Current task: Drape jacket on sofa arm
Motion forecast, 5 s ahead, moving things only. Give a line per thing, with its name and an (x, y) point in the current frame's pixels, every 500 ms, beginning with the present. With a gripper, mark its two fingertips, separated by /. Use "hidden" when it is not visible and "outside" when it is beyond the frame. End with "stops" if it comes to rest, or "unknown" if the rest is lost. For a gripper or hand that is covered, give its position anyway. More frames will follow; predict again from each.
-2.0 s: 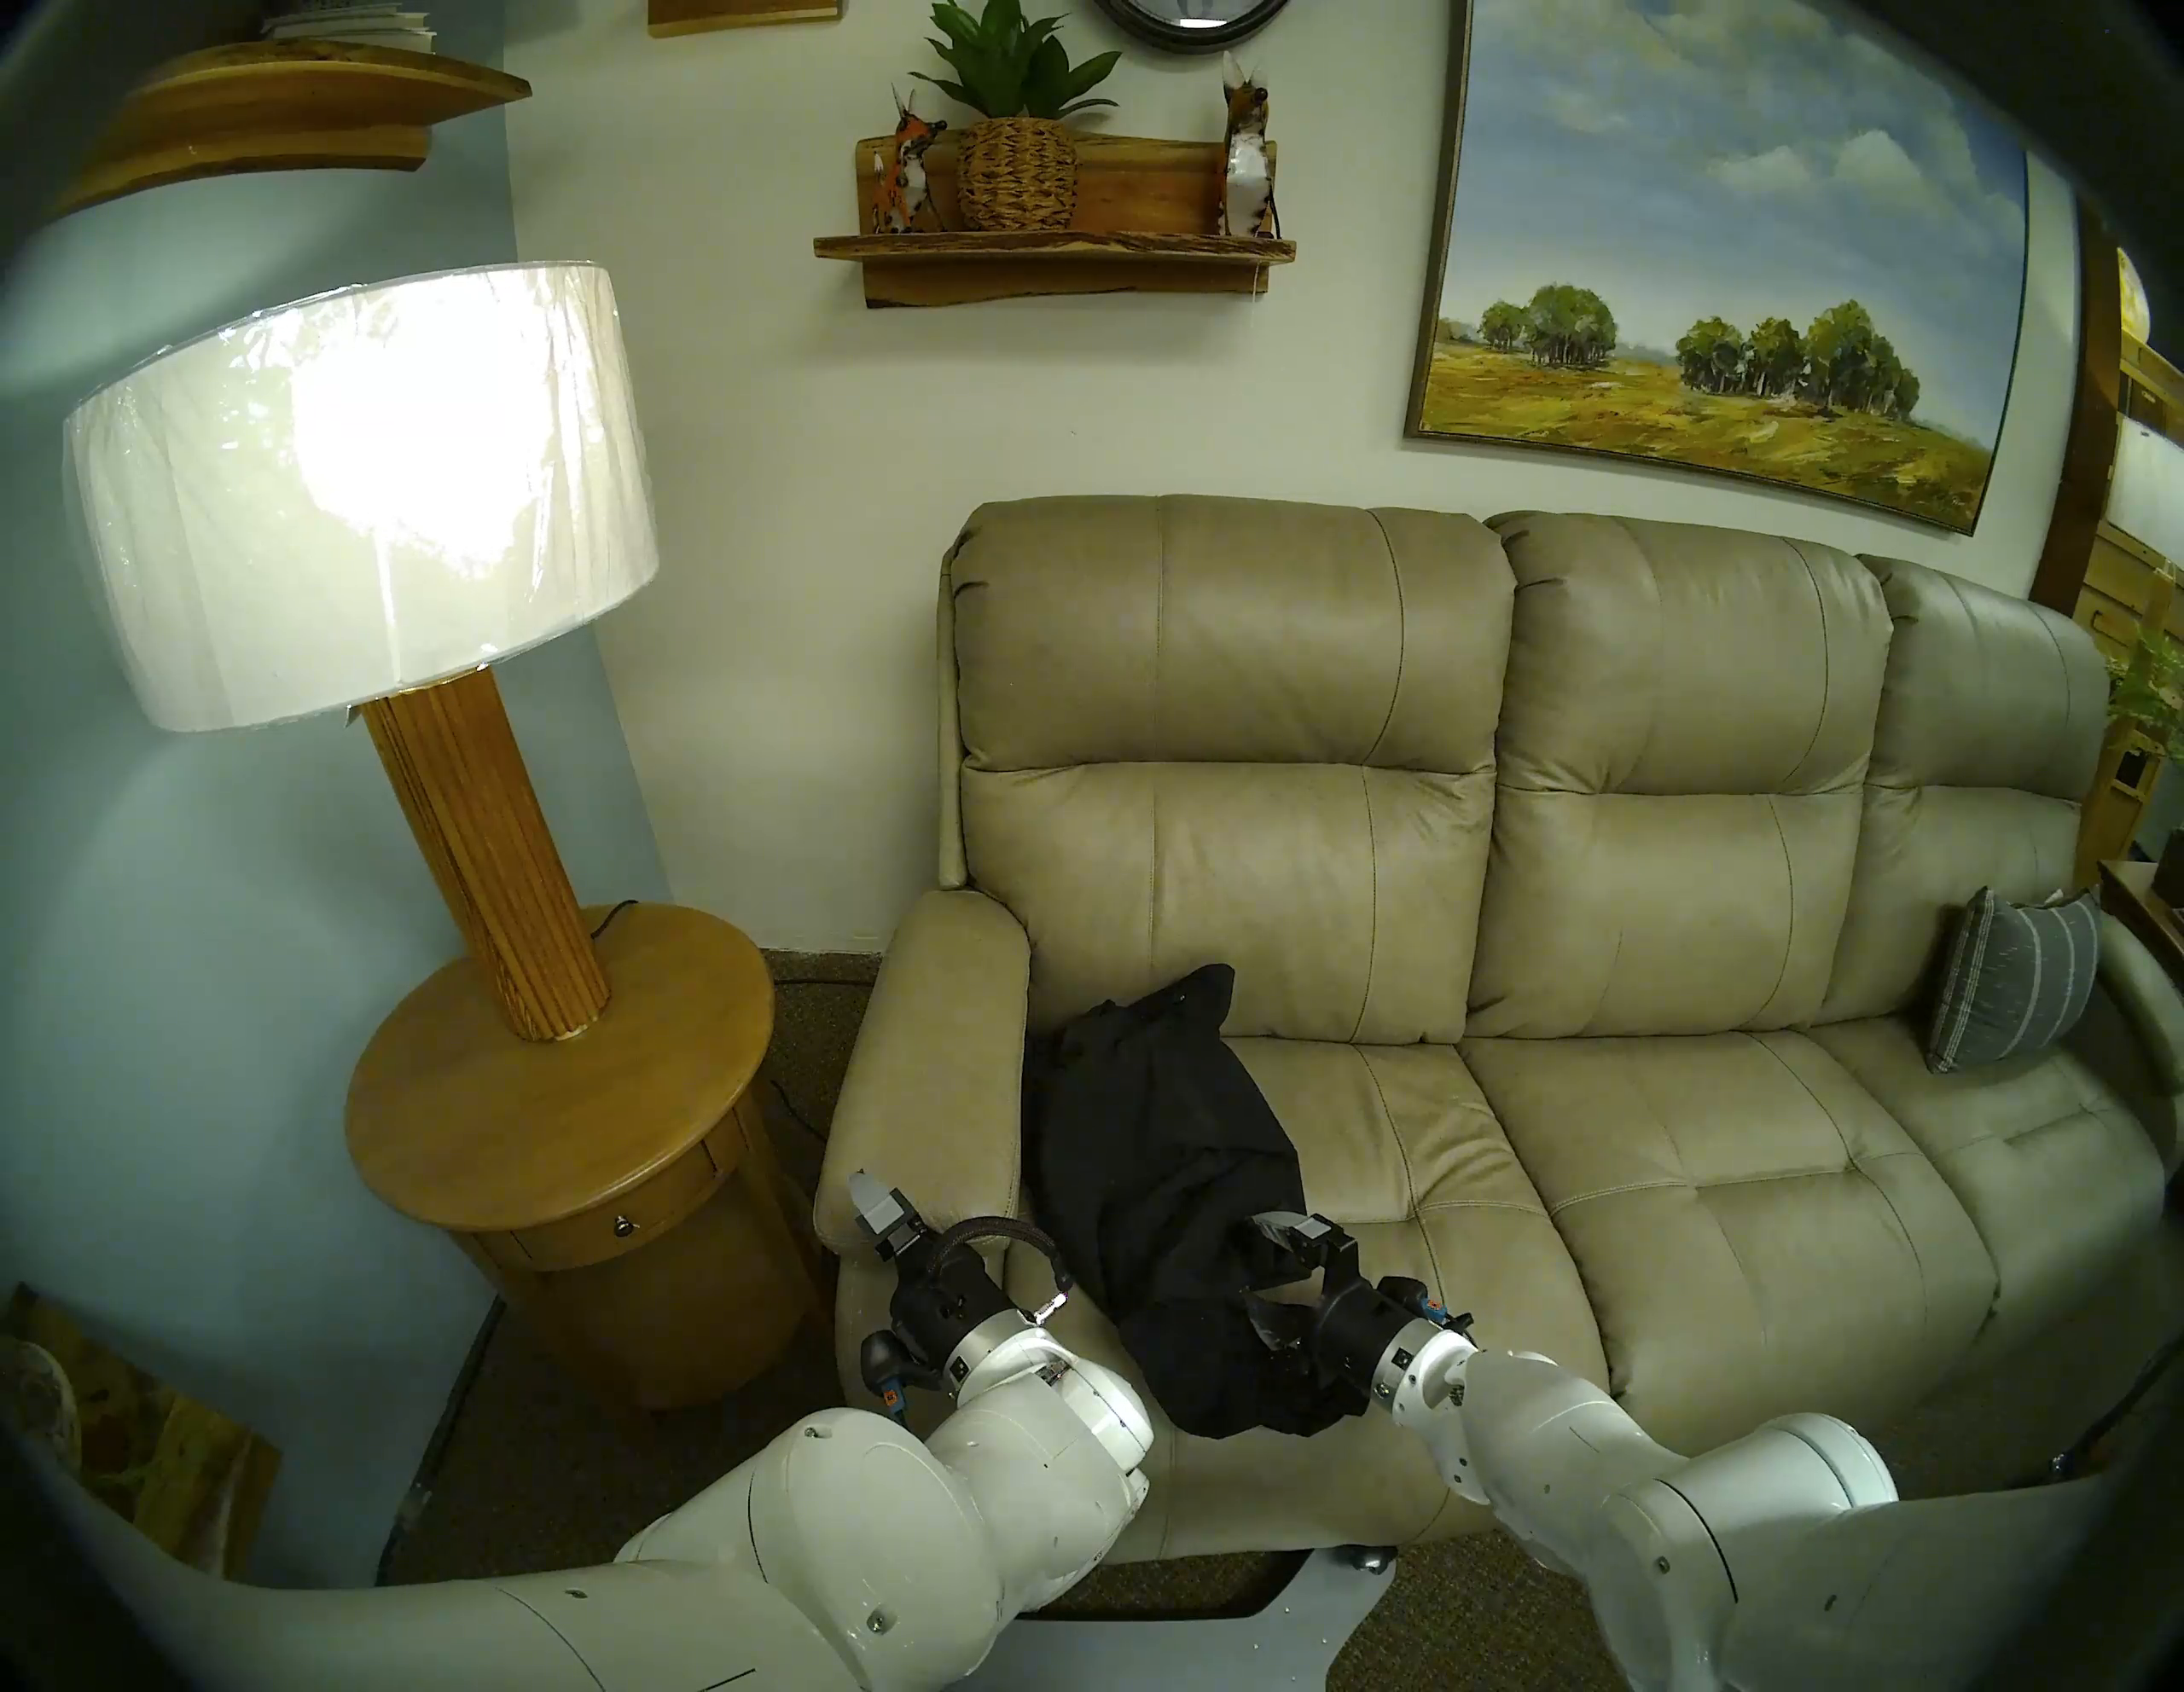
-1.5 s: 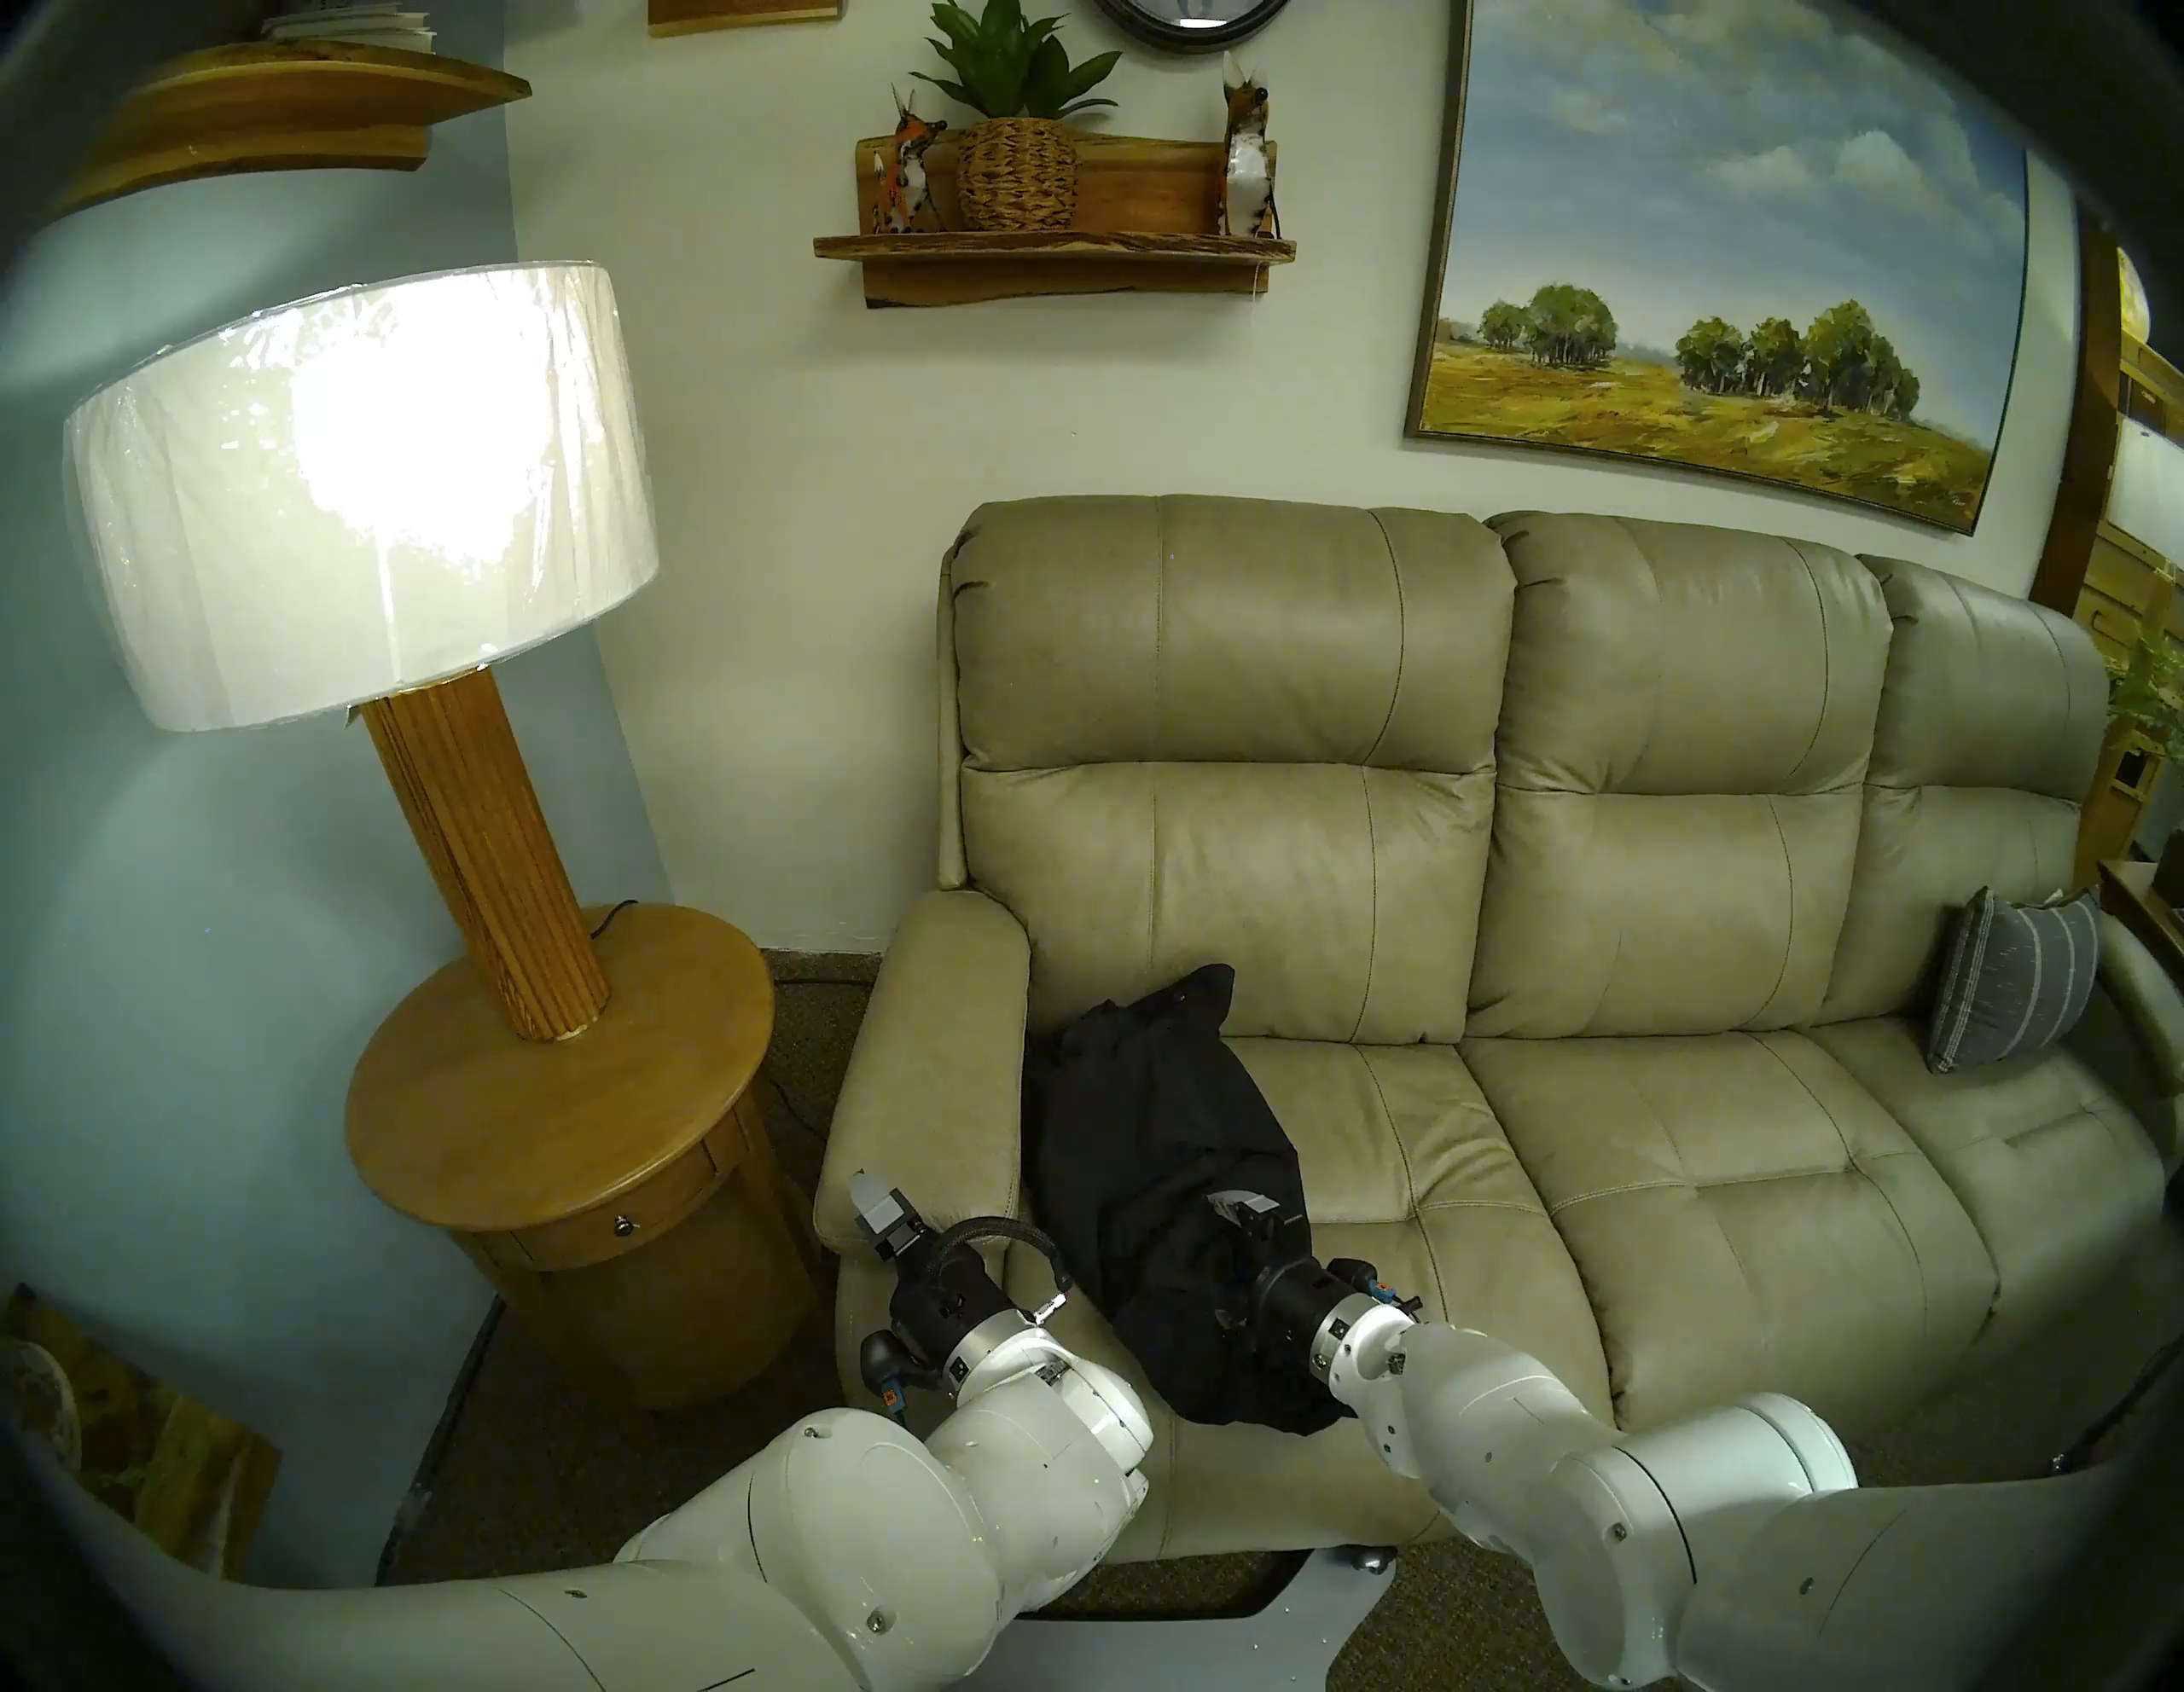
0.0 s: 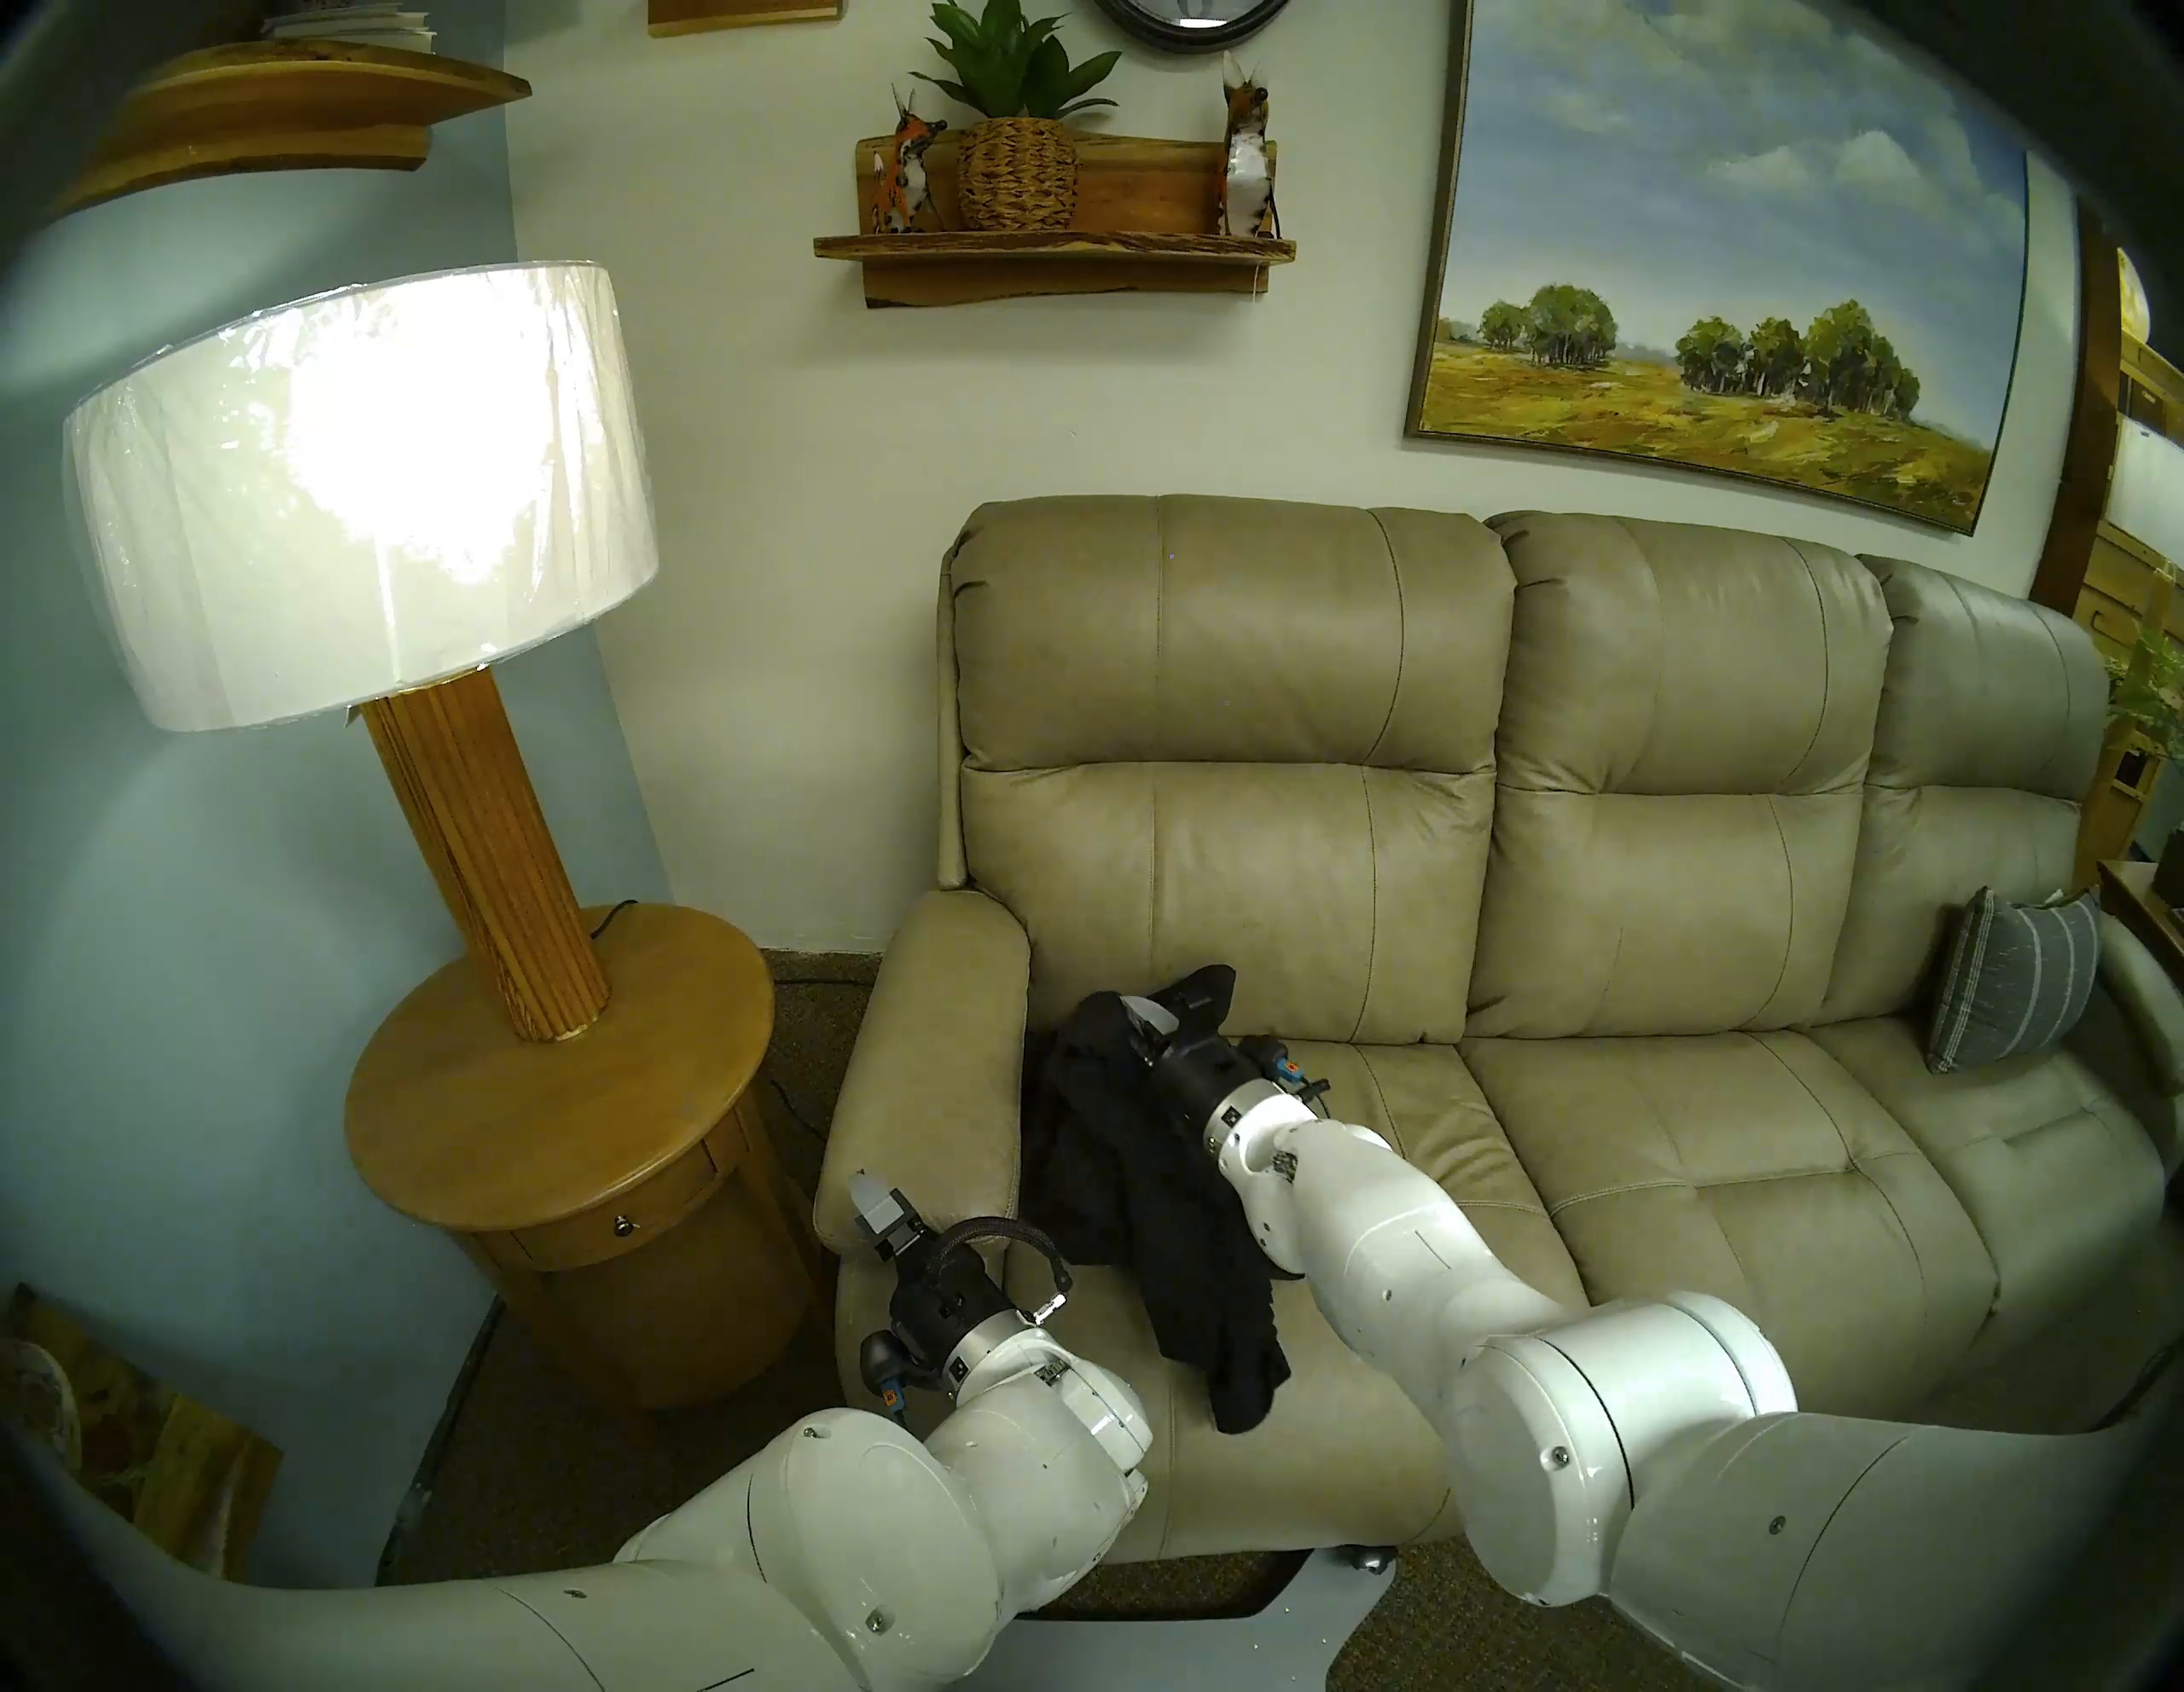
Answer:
black jacket: (1150, 1187) (1100, 1173) (1051, 1159) (1029, 1150) (1029, 1140) (1039, 1132) (1054, 1125) (1068, 1119) (1084, 1133) (1075, 1139) (1046, 1145)
robot's left gripper: (885, 1224)/(853, 1179) (886, 1224)/(853, 1179) (876, 1231)/(845, 1186) (880, 1229)/(849, 1184) (906, 1192)/(881, 1147) (949, 1132)/(926, 1093) (960, 1101)/(953, 1089) (926, 1102)/(925, 1100) (915, 1084)/(914, 1083) (858, 1072)/(856, 1071) (754, 1058)/(752, 1057)
robot's right gripper: (1125, 1008)/(1125, 1006) (927, 978)/(926, 976) (811, 1065)/(810, 1063) (805, 1056)/(803, 1054) (810, 1027)/(809, 1025) (817, 991)/(816, 989) (817, 991)/(812, 984) (934, 987)/(907, 920) (1083, 935)/(1076, 866) (1145, 946)/(1144, 877) (1194, 990)/(1193, 922)

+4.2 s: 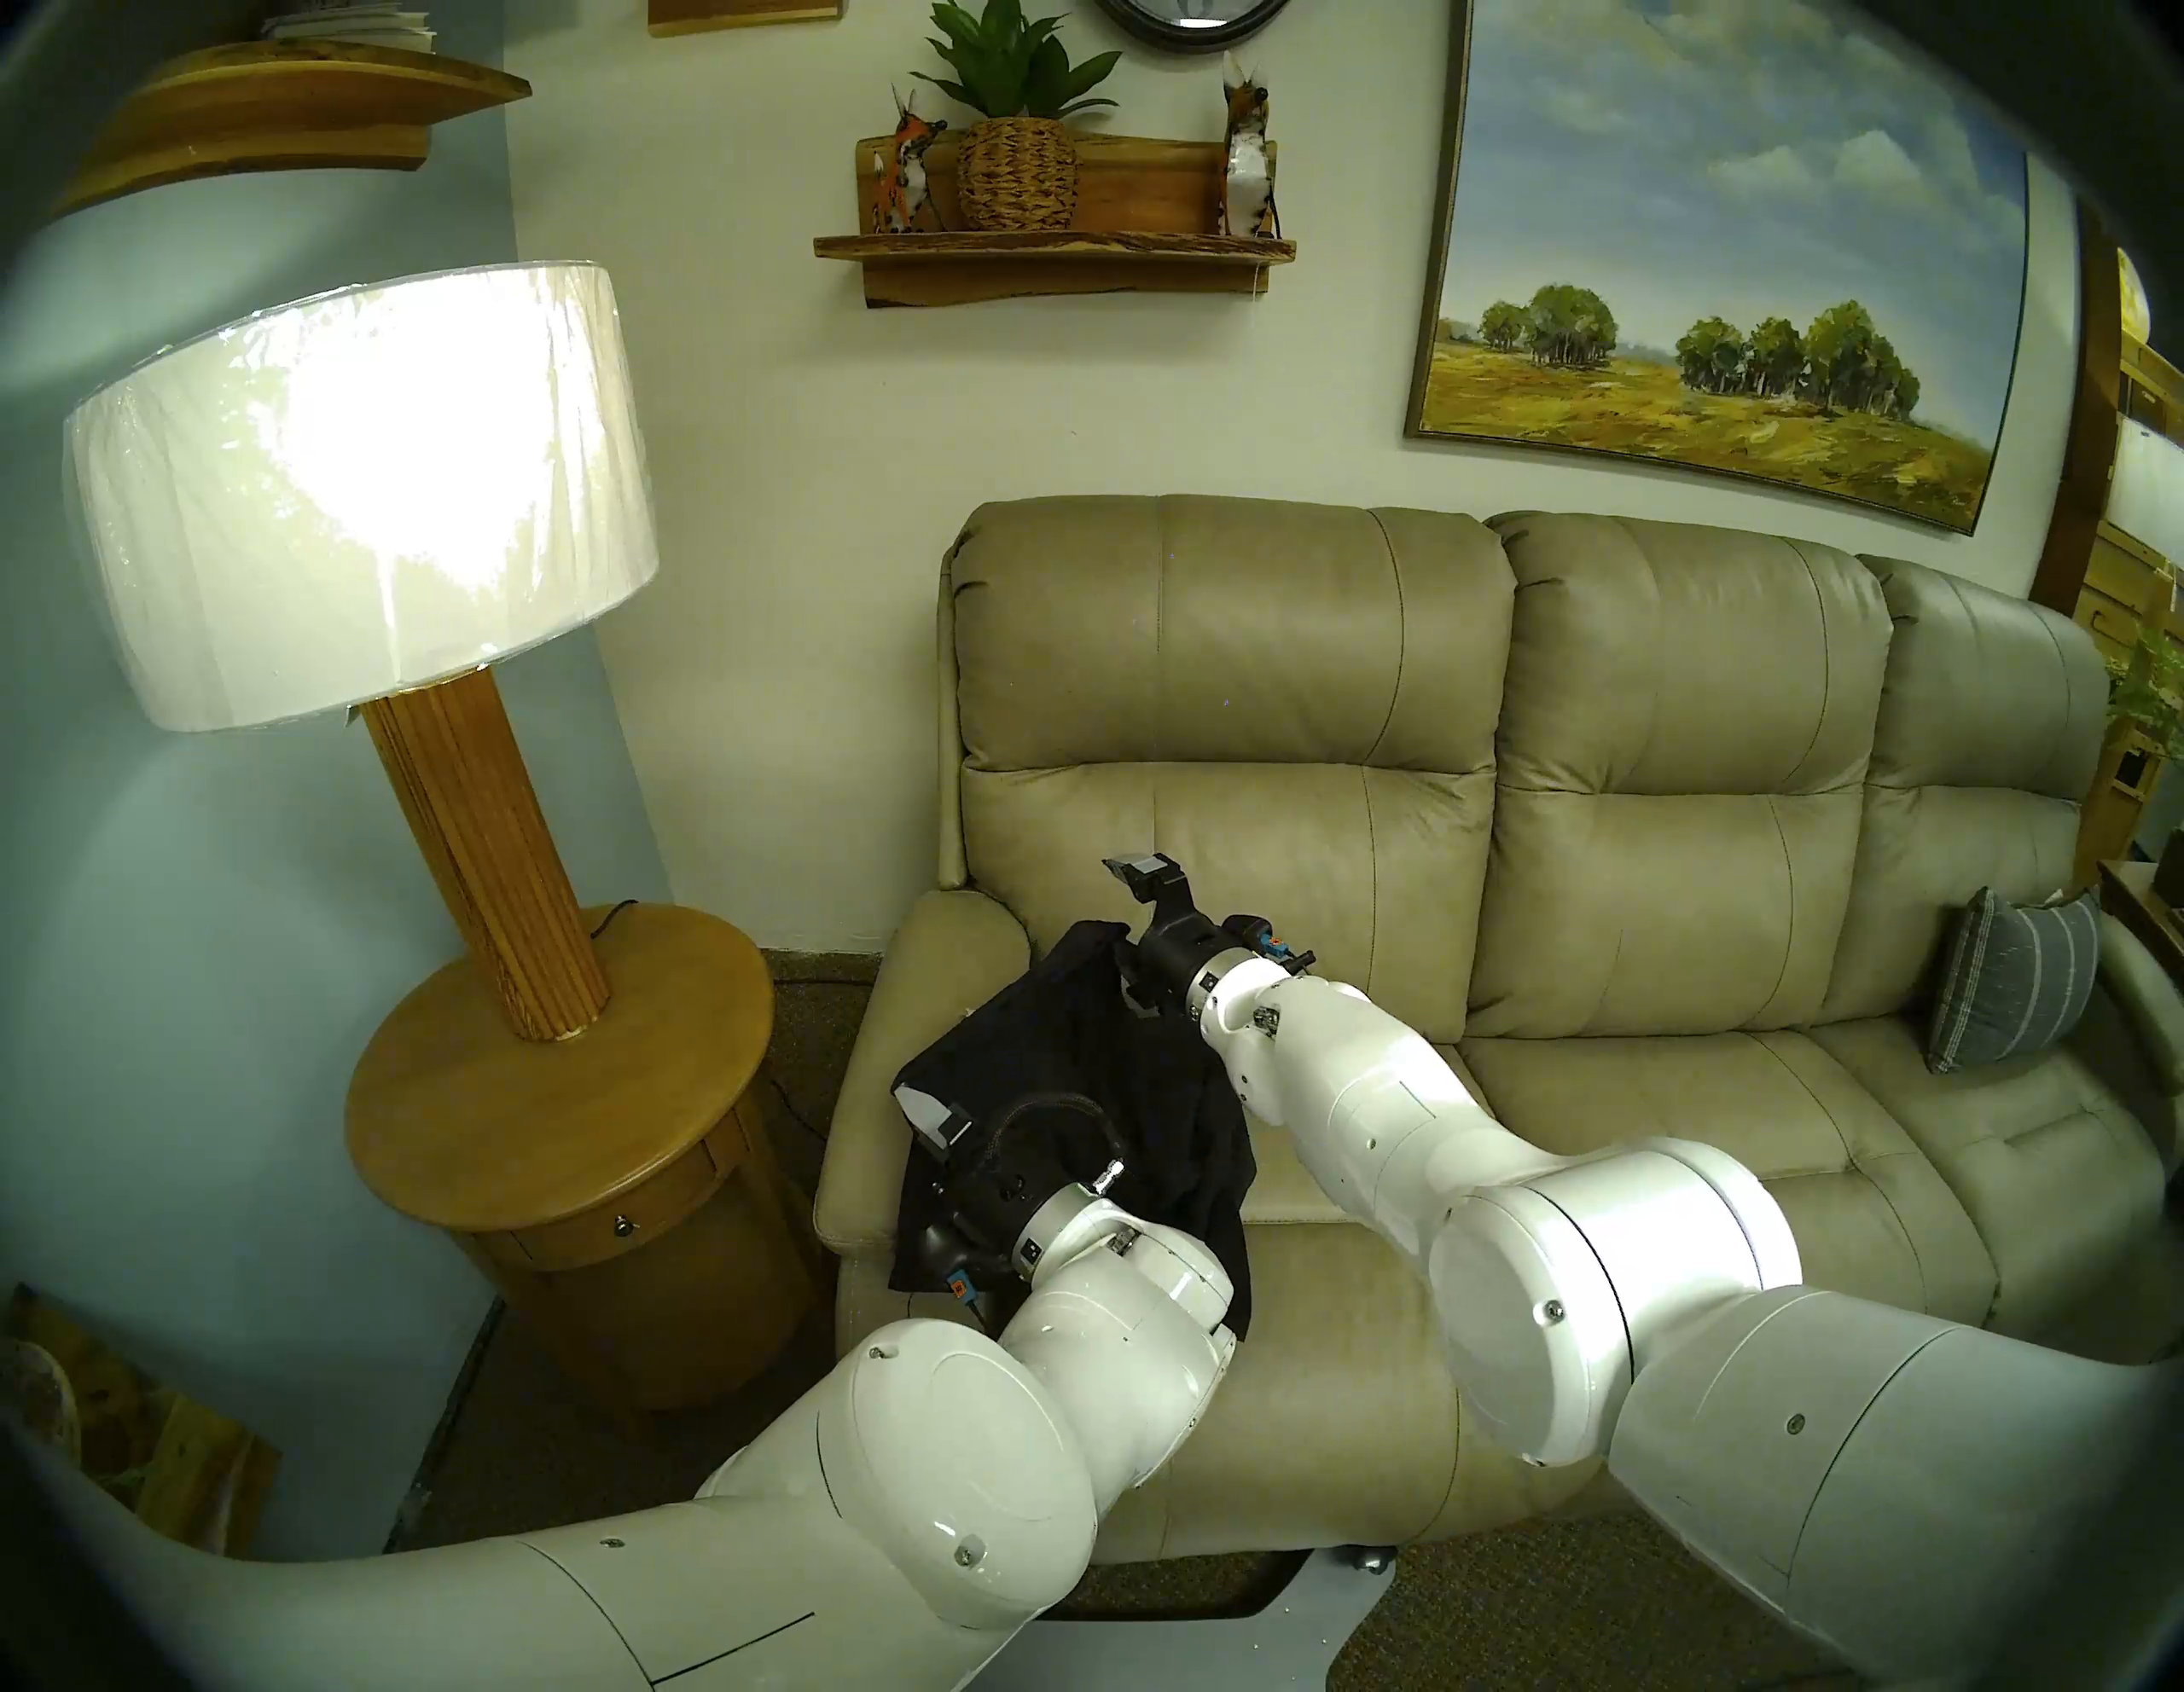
black jacket: (1089, 1139) (1066, 1139) (1031, 1150) (1016, 1175) (1003, 1210) (1030, 1231) (1046, 1235) stops
robot's left gripper: (900, 1094)/(899, 1093) (817, 1051)/(816, 1050) (698, 1071)/(696, 1070) (580, 1194)/(578, 1193) (535, 1258)/(534, 1256) (569, 1265)/(514, 1216) (718, 1254)/(666, 1202) (857, 1248)/(810, 1193) (923, 1241)/(880, 1183) (940, 1233)/(897, 1177) (939, 1250)/(891, 1196)
robot's right gripper: (1108, 930)/(1104, 861) (1173, 962)/(1172, 893) (1206, 1011)/(1204, 942) (1217, 1060)/(1213, 992) (1217, 1104)/(1211, 1037) (1222, 1114)/(1216, 1047) (1221, 1126)/(1216, 1059) (1226, 1146)/(1222, 1078) (1246, 1229)/(1243, 1158) (1281, 1232)/(1280, 1161) (1271, 1222)/(1272, 1151)

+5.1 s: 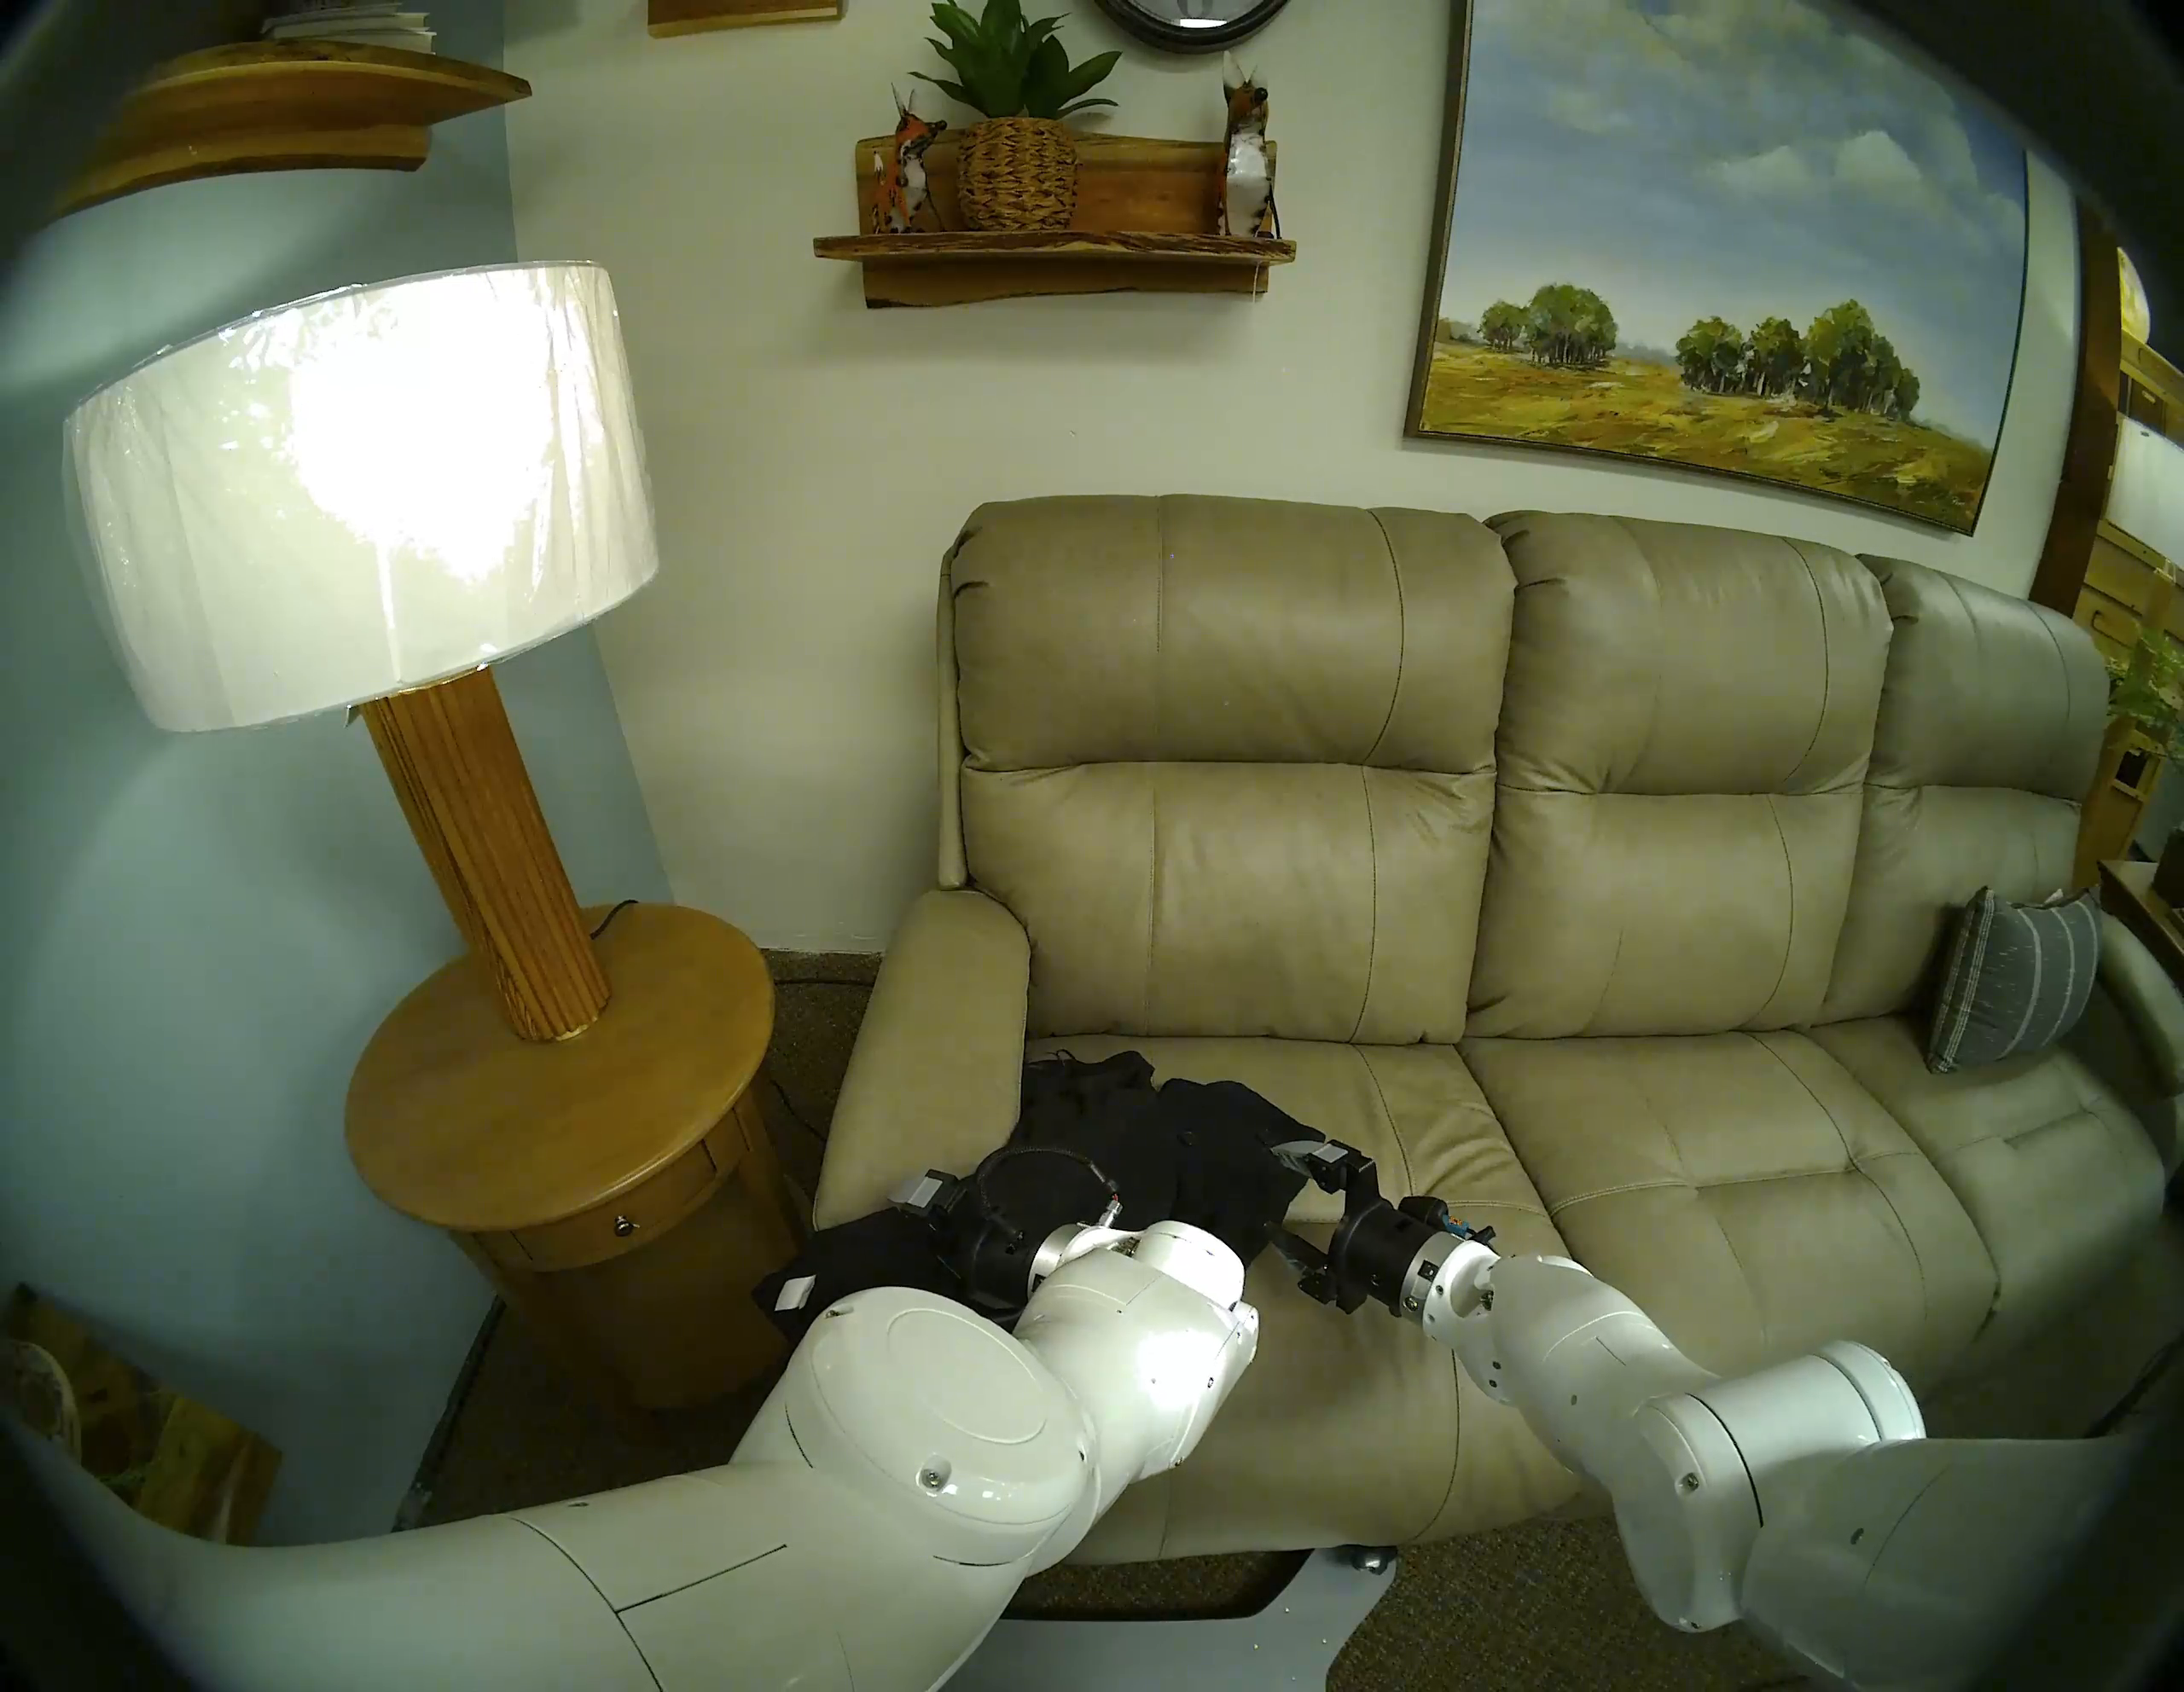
robot's left gripper: (939, 1252)/(891, 1200) (941, 1252)/(892, 1201) (945, 1243)/(896, 1191) (969, 1208)/(927, 1151) (1009, 1164)/(977, 1102) (1043, 1172)/(1016, 1105) (1054, 1204)/(1033, 1133) (1063, 1204)/(1051, 1131) (1060, 1250)/(1049, 1175) (1084, 1286)/(1077, 1219) (1077, 1189)/(1077, 1184)
robot's right gripper: (1265, 1221)/(1267, 1150) (1277, 1218)/(1280, 1147) (1269, 1226)/(1274, 1154) (1283, 1229)/(1290, 1157) (1311, 1223)/(1321, 1151) (1311, 1217)/(1322, 1145) (1290, 1217)/(1302, 1145) stops

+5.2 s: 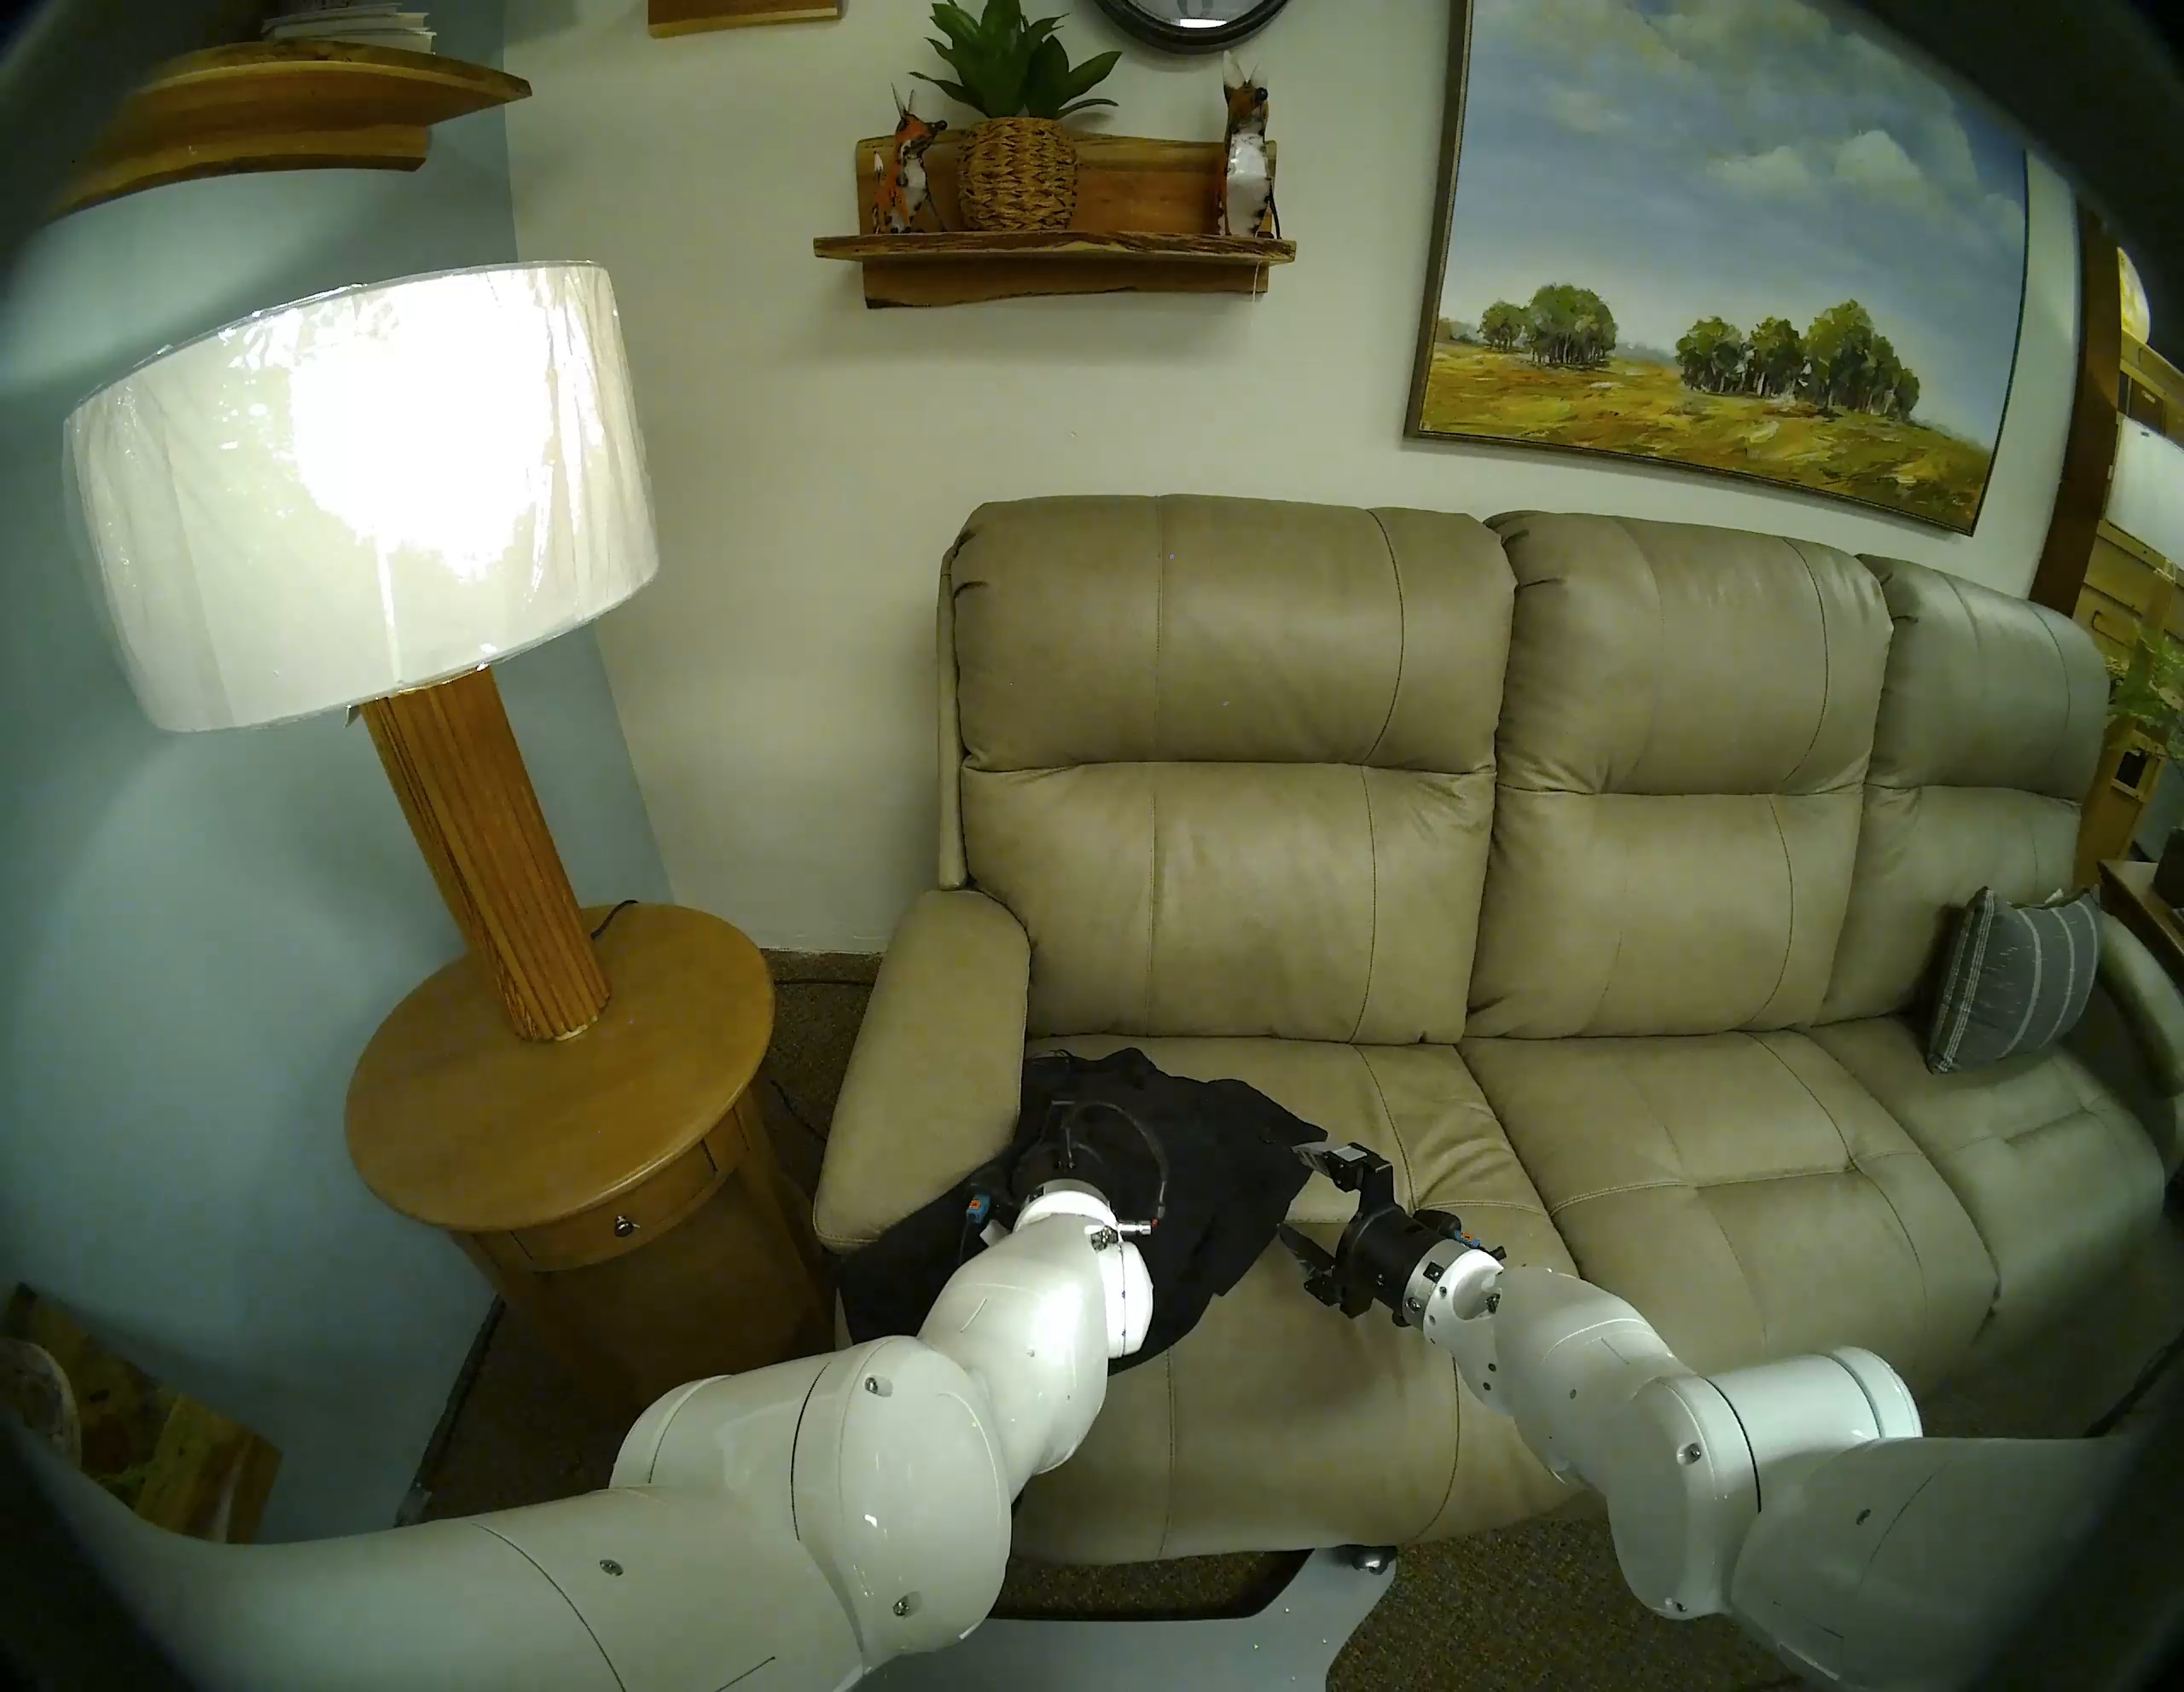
black jacket: (1075, 1235) (1068, 1221) (1031, 1201) (1026, 1201) (1021, 1201) stops
robot's left gripper: (1062, 1130)/(1062, 1125) (907, 1067)/(906, 1063) (759, 1146)/(756, 1142) (729, 1162)/(723, 1151) (765, 1225)/(742, 1157) (809, 1299)/(805, 1229) (841, 1304)/(849, 1238) (882, 1258)/(901, 1202) (908, 1239)/(931, 1190) (918, 1239)/(941, 1194) (893, 1282)/(918, 1239)
robot's right gripper: (1279, 1222)/(1289, 1149) (1280, 1225)/(1288, 1152) (1271, 1264)/(1275, 1191) (1250, 1301)/(1250, 1226) (1248, 1297)/(1248, 1223) (1253, 1294)/(1254, 1220) (1261, 1292)/(1262, 1219) (1263, 1288)/(1266, 1216) (1262, 1288)/(1266, 1214) (1255, 1286)/(1261, 1212) (1284, 1283)/(1291, 1210)

